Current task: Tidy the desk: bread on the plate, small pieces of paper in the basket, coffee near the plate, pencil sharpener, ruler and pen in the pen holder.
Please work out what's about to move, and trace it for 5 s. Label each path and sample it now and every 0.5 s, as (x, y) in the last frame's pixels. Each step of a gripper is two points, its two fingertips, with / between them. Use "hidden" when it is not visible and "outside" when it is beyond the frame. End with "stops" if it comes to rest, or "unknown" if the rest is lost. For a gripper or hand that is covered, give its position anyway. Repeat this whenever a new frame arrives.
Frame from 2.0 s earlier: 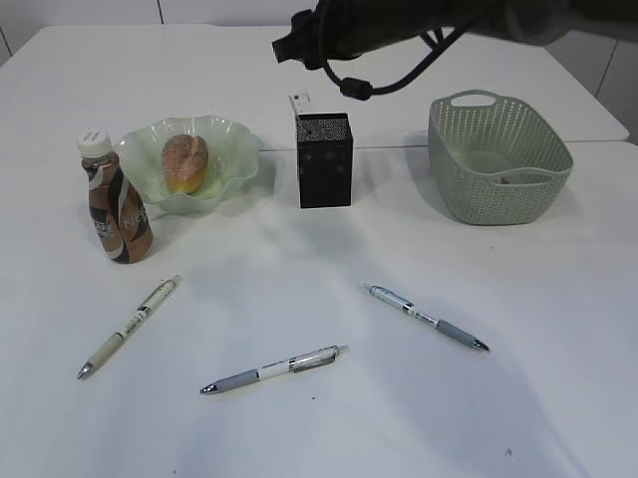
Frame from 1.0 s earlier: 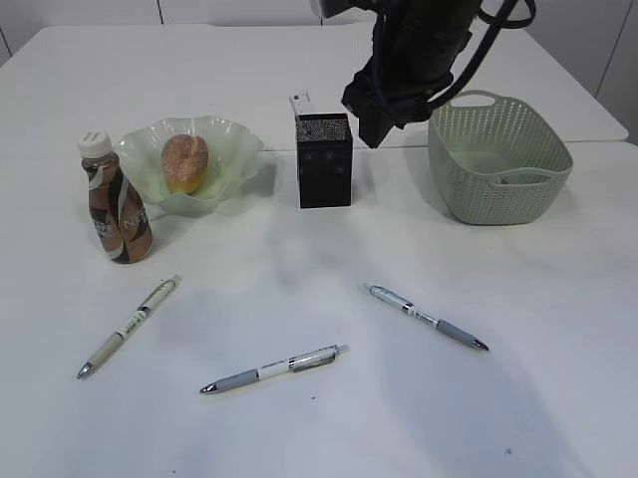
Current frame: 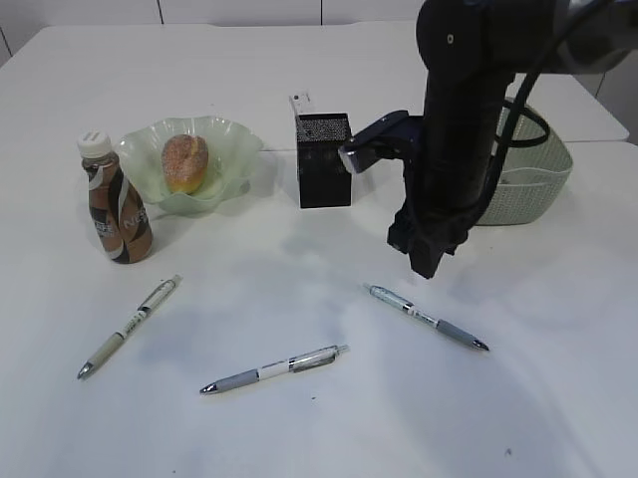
light blue pen with grey grip: (427, 318) (427, 318) (427, 318) (427, 318) (427, 318) (416, 293) (403, 264) (390, 234) (367, 175) (342, 80) (330, 45)
robot's right gripper: (418, 260)/(438, 240) (413, 301)/(429, 280) (413, 329)/(429, 308) (413, 331)/(428, 310) (414, 333)/(429, 313) (421, 326)/(426, 320) (397, 286)/(403, 282) (376, 225)/(383, 222) (364, 172)/(371, 169) (338, 85)/(346, 82) (326, 46)/(334, 43)

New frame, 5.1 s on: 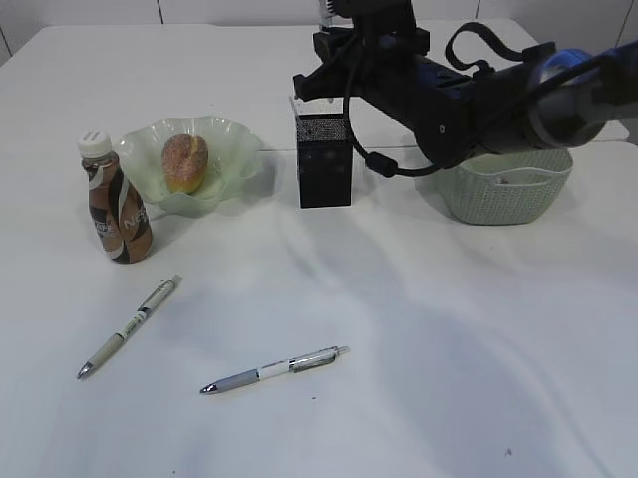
light blue pen with grey grip: (328, 42) (320, 75) (327, 97) (327, 97) (314, 143) stops
robot's left gripper: outside outside outside outside outside outside outside outside/(28, 242) (51, 252)/(85, 278) (90, 277)/(119, 304) (114, 300)/(141, 325)
robot's right gripper: (323, 40)/(331, 36) (323, 81)/(330, 78) (329, 100)/(336, 97) (328, 98)/(335, 96) (326, 120)/(337, 116) (323, 115)/(344, 108) (346, 63)/(370, 58) (385, 64)/(412, 58) (398, 70)/(425, 63) (404, 69)/(431, 61) (408, 68)/(435, 60)

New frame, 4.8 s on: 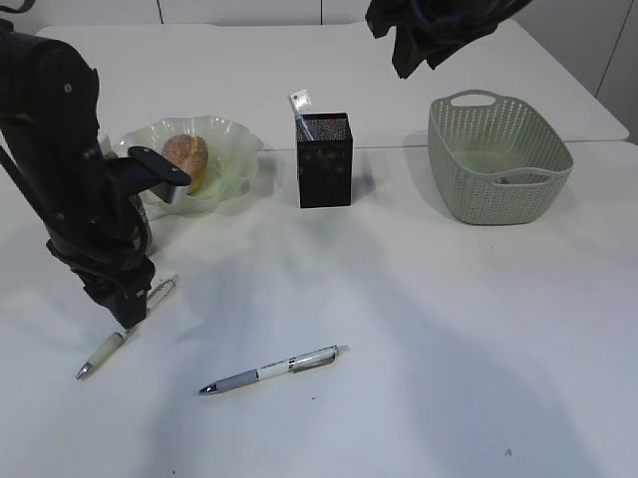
cream pen with pale green grip: (129, 327) (129, 327) (129, 327) (129, 327) (129, 327) (134, 330) (138, 333) (145, 337) (158, 345) (176, 297) (194, 200)
robot's left gripper: (103, 294)/(131, 320) (124, 304)/(150, 328) (129, 314)/(156, 338) (115, 320)/(143, 344) (121, 328)/(149, 350) (126, 334)/(155, 354) (136, 337)/(147, 345) (140, 338)/(144, 341) (158, 346)/(162, 348) (178, 306)/(183, 307) (200, 216)/(204, 217)
robot's right gripper: (404, 69)/(431, 61) (411, 68)/(438, 58) (418, 66)/(444, 56) (419, 66)/(446, 55) (420, 66)/(446, 55) (423, 64)/(450, 53) (424, 64)/(451, 53) (428, 69)/(454, 58) (435, 43)/(463, 32) (446, 23)/(475, 12) (451, 21)/(481, 10)

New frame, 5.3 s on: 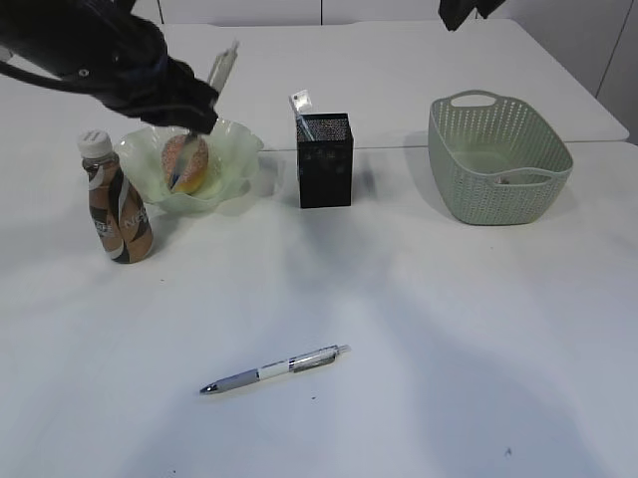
cream pen with pale green grip: (204, 116) (250, 35) (286, 39) (304, 59) (317, 79) (327, 95) hidden (317, 147) stops
robot's left gripper: (202, 117)/(207, 118) (254, 35)/(260, 37) (288, 31)/(293, 32) (315, 41)/(320, 42) (323, 86)/(328, 87) (327, 98)/(332, 99) (313, 97)/(336, 100) (314, 82)/(339, 88) (311, 57)/(336, 63) (302, 72)/(327, 81) (236, 87)/(263, 100)
robot's right gripper: (453, 19)/(482, 8) (461, 8)/outside (476, 4)/outside (476, 2)/outside (476, 2)/outside outside outside outside outside (481, 1)/outside (475, 5)/outside

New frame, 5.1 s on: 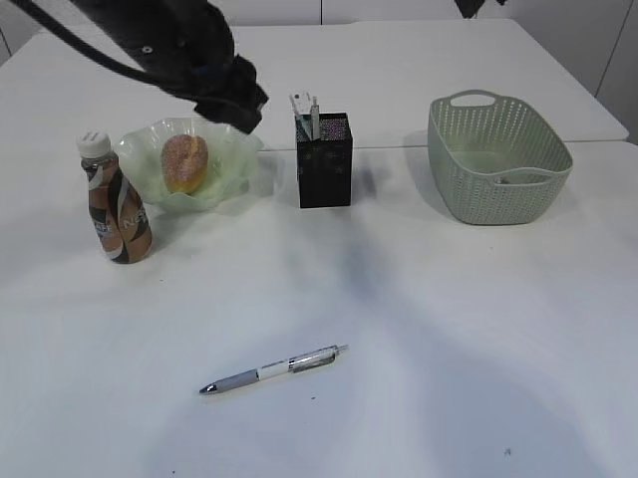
white pen with grey grip: (274, 369) (274, 369) (274, 369) (274, 369) (274, 369) (274, 369) (274, 369) (274, 369) (270, 364) (274, 365) (291, 307)
robot's left gripper: (224, 108)/(249, 123) (230, 190)/(249, 209) (273, 277)/(288, 299) (256, 313)/(270, 336) (275, 316)/(289, 339) (274, 352)/(288, 376) (279, 351)/(293, 374) (279, 359)/(293, 382) (277, 369)/(280, 374) (289, 376)/(291, 380) (295, 306)/(298, 310)
robot's right gripper: (469, 7)/outside (451, 11)/(482, 2) outside outside outside outside outside outside outside stops

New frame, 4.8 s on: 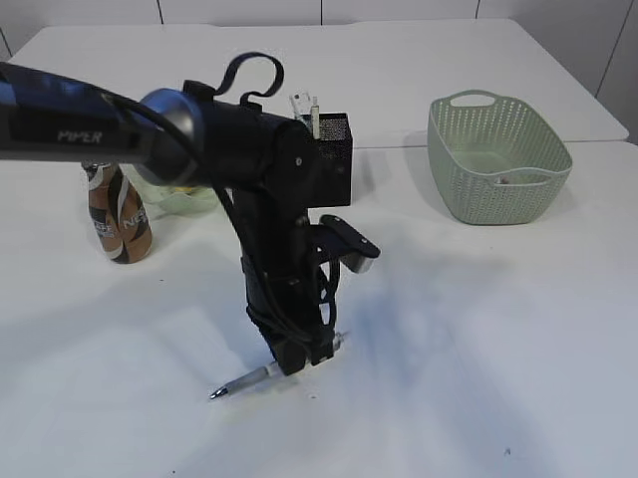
white pen with grey grip: (280, 365) (308, 220) (321, 134) (323, 95) (322, 62) (307, 63) (326, 65) (327, 86) (324, 103) (324, 126) hidden
robot's left gripper: (292, 358)/(295, 363) (314, 217)/(318, 221) (332, 100)/(337, 103) (344, 27)/(349, 29) (318, 44)/(324, 45) (309, 50)/(315, 51) (330, 59)/(335, 60) (321, 74)/(326, 74) (323, 95)/(327, 96) (324, 97)/(329, 98) (312, 91)/(340, 95)

